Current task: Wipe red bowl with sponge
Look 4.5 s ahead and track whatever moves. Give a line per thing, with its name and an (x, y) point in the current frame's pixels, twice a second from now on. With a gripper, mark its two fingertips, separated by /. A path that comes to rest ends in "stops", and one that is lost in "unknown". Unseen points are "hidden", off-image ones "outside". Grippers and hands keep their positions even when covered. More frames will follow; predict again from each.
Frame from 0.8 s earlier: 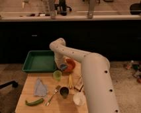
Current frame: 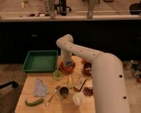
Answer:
blue sponge: (69, 64) (65, 68) (63, 70) (62, 72) (59, 74) (54, 77) (50, 81) (47, 83) (47, 84) (46, 84)
robot's right gripper: (67, 65)/(66, 65) (62, 68)/(61, 68) (61, 72)/(60, 72) (60, 72)/(60, 72) (57, 75)/(56, 75) (51, 77)/(51, 78) (46, 83)/(45, 84) (45, 85)/(44, 86) (48, 82)/(41, 89) (50, 80)/(39, 91)

